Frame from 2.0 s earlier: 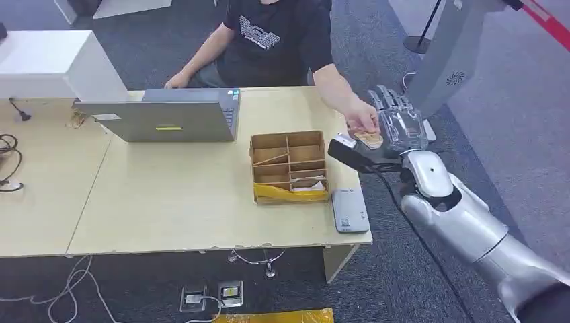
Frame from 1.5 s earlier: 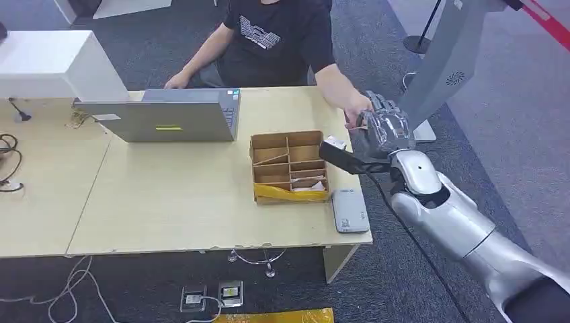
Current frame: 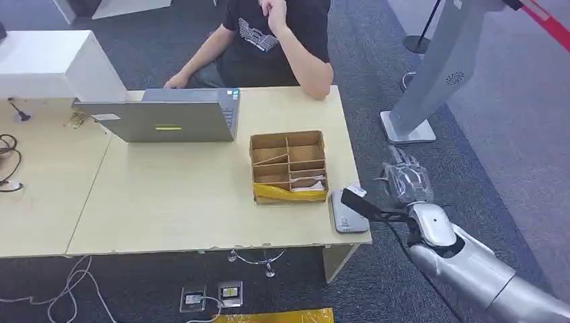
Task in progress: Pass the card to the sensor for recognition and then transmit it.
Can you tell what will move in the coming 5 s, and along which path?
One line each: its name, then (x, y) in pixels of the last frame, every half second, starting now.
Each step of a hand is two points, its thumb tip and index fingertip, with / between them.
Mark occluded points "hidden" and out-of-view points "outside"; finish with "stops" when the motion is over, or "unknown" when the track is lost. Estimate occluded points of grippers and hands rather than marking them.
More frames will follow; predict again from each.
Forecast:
yellow card: (386, 178) (377, 201) (374, 208) (371, 211) (383, 176) (371, 135) (361, 127) (354, 127) (333, 108) (288, 89) (267, 89)
robot hand: (380, 181)/(385, 166) (371, 204)/(373, 189) (367, 211)/(369, 195) (364, 215)/(367, 199) (381, 182)/(385, 166) (374, 142)/(376, 123) (363, 134)/(365, 114) (353, 135)/(356, 113) (343, 155)/(348, 114) (329, 180)/(333, 127) (321, 189)/(323, 139)
human hand on the right: (265, 14)/(261, 4) (263, 17)/(260, 5) (262, 18)/(260, 6) (262, 19)/(260, 7) (264, 17)/(261, 6) (288, 23)/(292, 11) (311, 62)/(320, 51) (332, 110)/(345, 99) (326, 103)/(337, 98) (284, 83)/(288, 79) (264, 86)/(266, 83)

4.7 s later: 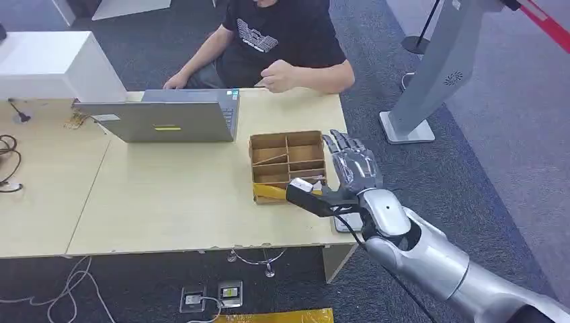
yellow card: (265, 85) (269, 93) (272, 100) (273, 103) (273, 98) stops
pale beige card: (307, 180) (307, 180) (307, 180) (307, 180) (307, 180) (307, 180) (305, 182) (306, 178) (304, 162) (300, 141) (294, 121)
robot hand: (322, 188)/(324, 136) (320, 189)/(322, 142) (317, 190)/(319, 148) (312, 190)/(313, 153) (300, 201)/(303, 154) (298, 201)/(302, 156) (302, 191)/(305, 168) (304, 181)/(307, 165) (303, 164)/(305, 146) (300, 143)/(302, 124) (303, 128)/(305, 105)
human hand on the right: (262, 81)/(263, 75) (266, 89)/(268, 88) (270, 98)/(273, 102) (272, 100)/(276, 107) (265, 98)/(271, 108) (269, 100)/(273, 110) (268, 101)/(273, 110) (268, 101)/(273, 111) (272, 102)/(279, 110) (279, 103)/(289, 109) (283, 103)/(295, 107)

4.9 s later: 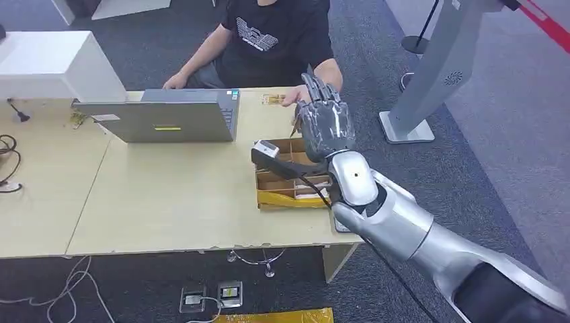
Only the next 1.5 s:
pale beige card: (297, 124) (285, 110) (273, 96) (264, 85)
robot hand: (298, 127)/(299, 106) (322, 133)/(326, 99) (345, 139)/(353, 93) (363, 145)/(374, 87)
human hand on the right: (284, 104)/(297, 109) (277, 98)/(285, 98) (270, 92)/(273, 87) (265, 87)/(263, 78)

